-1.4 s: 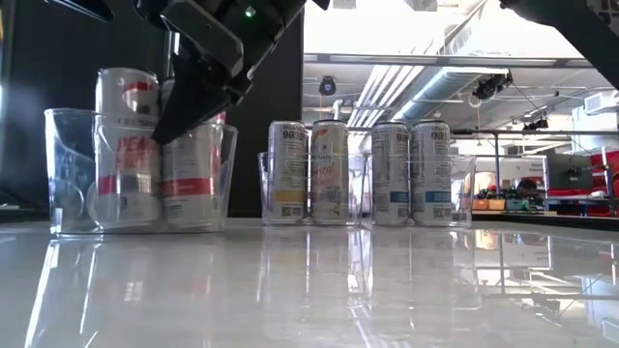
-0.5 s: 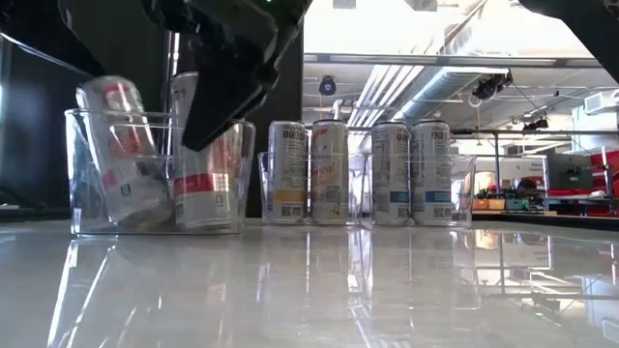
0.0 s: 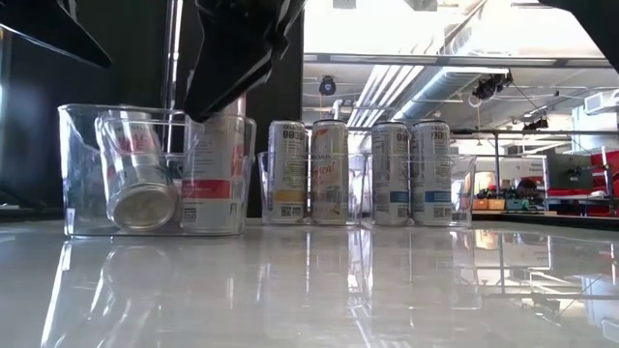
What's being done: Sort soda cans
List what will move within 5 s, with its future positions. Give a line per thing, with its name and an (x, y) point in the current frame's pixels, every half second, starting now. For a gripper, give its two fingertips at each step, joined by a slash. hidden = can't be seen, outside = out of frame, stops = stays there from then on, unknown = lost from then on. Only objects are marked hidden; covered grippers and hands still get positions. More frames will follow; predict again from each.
clear plastic bin: (157, 172) (156, 172) (156, 172) (156, 172) (161, 171) (167, 170) (170, 169) (170, 169) (170, 169) (177, 168) (222, 166)
white and red Peach Vibe can: (135, 169) (135, 169) (135, 169) (135, 169) (140, 169) (144, 168) (147, 168) (147, 168) (147, 168) (153, 168) (182, 157)
white and red Peach Vibe can: (212, 150) (213, 150) (214, 150) (215, 150) (222, 149) (229, 149) (233, 149) (233, 149) (233, 149) (239, 148) (280, 147)
white and red Peach Vibe can: hidden hidden hidden hidden hidden hidden (138, 201) (138, 201) (138, 201) (141, 201) (162, 200)
white and red Peach Vibe can: (221, 158) (222, 157) (223, 157) (223, 157) hidden hidden hidden hidden hidden hidden (251, 154)
robot's left gripper: (105, 47)/(103, 45) (116, 19)/(113, 17) (116, 44)/(115, 42) (104, 62)/(105, 62) (101, 91)/(101, 91) (124, 119)/(124, 119) (158, 63)/(158, 63) (128, 41)/(128, 41) (136, 87)/(136, 87) (121, 116)/(121, 116) (132, 85)/(132, 85)
robot's right gripper: (194, 110)/(198, 116) (199, 55)/(202, 66) (215, 56)/(218, 61) (258, 3)/(260, 8) outside outside outside outside outside outside outside

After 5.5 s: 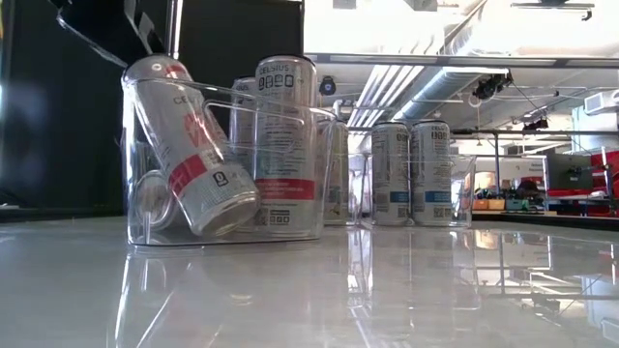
clear plastic bin: (227, 165) (227, 165) (227, 165) (227, 165) (227, 165) (227, 165) (227, 165) (227, 165) (227, 165) (227, 165) (240, 171)
white and red Peach Vibe can: (191, 148) (202, 146) (215, 136) (225, 136) (225, 136) (225, 136) (225, 136) (225, 136) (225, 136) (225, 136) (253, 144)
white and red Peach Vibe can: (285, 146) (285, 146) (285, 146) (285, 146) (285, 146) (285, 146) (285, 146) (285, 146) (285, 146) (285, 146) (301, 152)
white and red Peach Vibe can: (168, 200) (168, 200) (168, 200) (168, 200) (168, 200) (168, 200) (168, 200) (168, 200) (168, 200) (168, 200) (192, 201)
robot's left gripper: (155, 60)/(155, 60) (187, 48)/(187, 48) (224, 30)/(224, 30) outside (172, 82)/(172, 81) (183, 131)/(199, 114) (209, 168)/(230, 158) (191, 164)/(213, 156) (184, 157)/(209, 153) (193, 164)/(212, 165) (204, 161)/(217, 166)
robot's right gripper: outside outside/(331, 7) outside (354, 3)/(355, 10) outside outside/(408, 0) (432, 34)/(432, 33) stops

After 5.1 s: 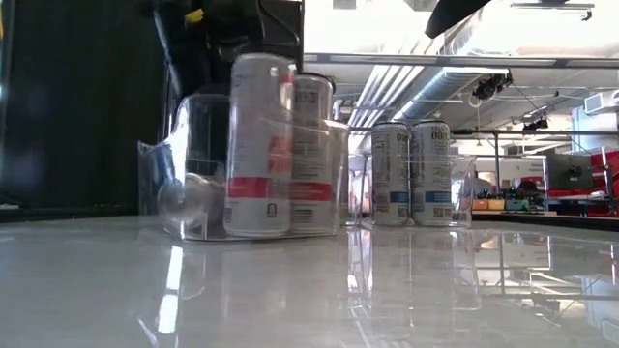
clear plastic bin: (244, 173) (226, 176) (226, 176) (225, 176) (221, 176) (214, 175) (192, 173) (192, 173) (192, 173) (192, 174) (185, 173)
white and red Peach Vibe can: (260, 146) (237, 152) (237, 152) (231, 152) (222, 151) (214, 151) (188, 150) (188, 150) (187, 150) (187, 151) (182, 151)
white and red Peach Vibe can: (305, 154) (281, 159) (281, 159) (277, 159) (272, 158) (267, 158) (244, 157) (245, 157) (245, 157) (243, 157) (237, 157)
white and red Peach Vibe can: (198, 201) (190, 201) (194, 201) (191, 201) (182, 201) (171, 201) (147, 201) (147, 201) (147, 201) (149, 201) (144, 200)
robot's left gripper: (203, 161)/(214, 167) (193, 163)/(203, 171) (186, 184)/(215, 182) (181, 203)/(212, 201) (172, 204)/(198, 204) (174, 194)/(194, 194) (157, 188)/(175, 190) (148, 201)/(174, 203) (147, 202)/(175, 205) (155, 201)/(176, 204) (162, 176)/(180, 179)

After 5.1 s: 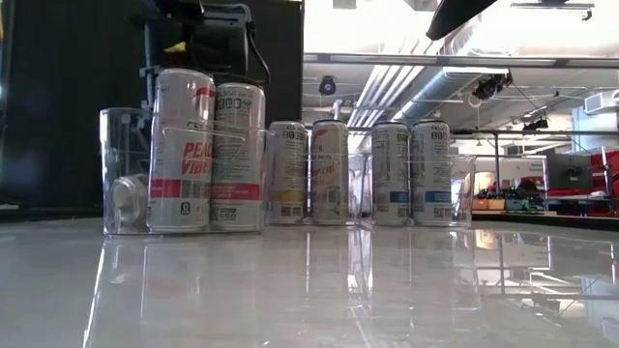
white and red Peach Vibe can: (181, 151) (181, 151) (181, 151) (181, 151) (181, 151) (181, 151) (181, 151) (180, 150) (157, 146) (150, 147) (150, 148)
white and red Peach Vibe can: (142, 200) (141, 201) (141, 201) (141, 201) (141, 201) (141, 201) (141, 201) (141, 201) (175, 185) (186, 164) (187, 159)
robot's left gripper: (160, 169)/(177, 171) (162, 142)/(174, 143) (140, 170)/(161, 171) (149, 132)/(167, 133) (139, 61)/(152, 52) (100, 95)/(113, 92) (99, 89)/(113, 89) (104, 84)/(119, 84) (105, 84)/(119, 84) (104, 85)/(119, 85) (121, 81)/(131, 79)
robot's right gripper: (438, 36)/(435, 37) (438, 36)/(435, 37) (438, 36)/(435, 37) (432, 34)/(429, 35) outside (209, 56)/(214, 69) (212, 118)/(216, 131) (208, 135)/(211, 148) (215, 135)/(215, 150) (210, 92)/(204, 115) (196, 49)/(183, 81)

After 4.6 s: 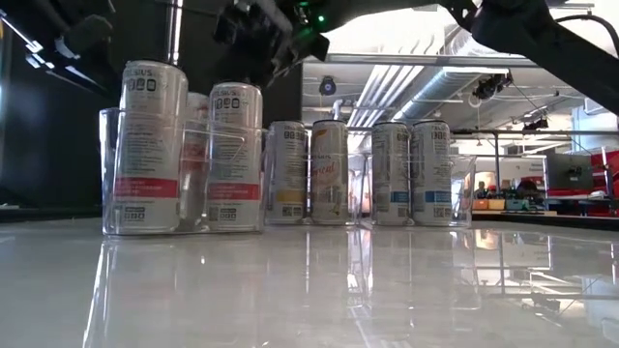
robot's left gripper: (106, 85)/(120, 85) (121, 81)/(131, 79) (113, 109)/(114, 105) (131, 133)/(132, 132) (134, 129)/(137, 127) (133, 131)/(135, 128) (131, 138)/(135, 136) (139, 130)/(144, 127) (143, 139)/(148, 136) (145, 143)/(150, 141) (156, 132)/(162, 129)
robot's right gripper: (207, 81)/(200, 107) (190, 51)/(181, 79) (191, 76)/(189, 88) (188, 67)/(190, 82) (182, 75)/(187, 84) (190, 58)/(191, 81) (189, 77)/(194, 99) (165, 52)/(169, 76) (175, 69)/(177, 89) (193, 86)/(187, 101) (192, 91)/(186, 105)

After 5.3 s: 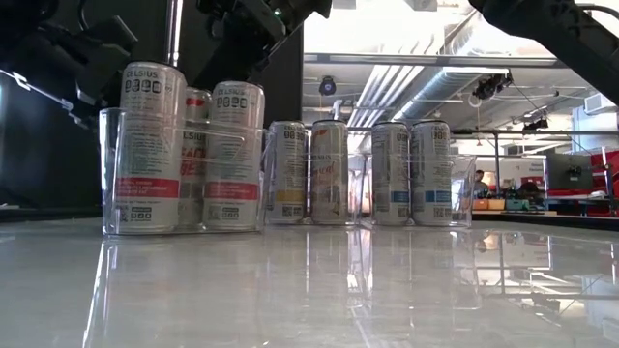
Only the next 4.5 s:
clear plastic bin: (184, 173) (184, 173) (184, 173) (184, 173) (184, 173) (184, 173) (184, 173) (213, 178) (221, 179) (221, 179)
white and red Peach Vibe can: (150, 148) (157, 146) (158, 148) (153, 148) (153, 148) (153, 148) (153, 148) (199, 151) (216, 153) (216, 153)
white and red Peach Vibe can: (234, 156) (231, 156) (232, 157) (234, 157) (235, 157) (235, 157) (235, 157) (269, 160) (278, 160) (278, 160)
white and red Peach Vibe can: (188, 158) (189, 158) (188, 159) (179, 164) (171, 182) (171, 182) (171, 182) (200, 191) stops
robot's left gripper: (161, 125)/(168, 122) (175, 113)/(184, 109) (173, 89)/(183, 89) (132, 94)/(132, 88) (142, 80)/(140, 73) (79, 62)/(61, 49) (108, 103)/(107, 103) (174, 107)/(174, 106) (241, 95)/(241, 95) (265, 63)/(265, 63)
robot's right gripper: (200, 88)/(195, 102) (195, 92)/(194, 103) (206, 92)/(211, 98) (205, 67)/(210, 79) (197, 60)/(204, 73) (208, 67)/(215, 80) (214, 70)/(219, 83) (237, 84)/(240, 98) (255, 72)/(257, 87) (277, 58)/(276, 75)

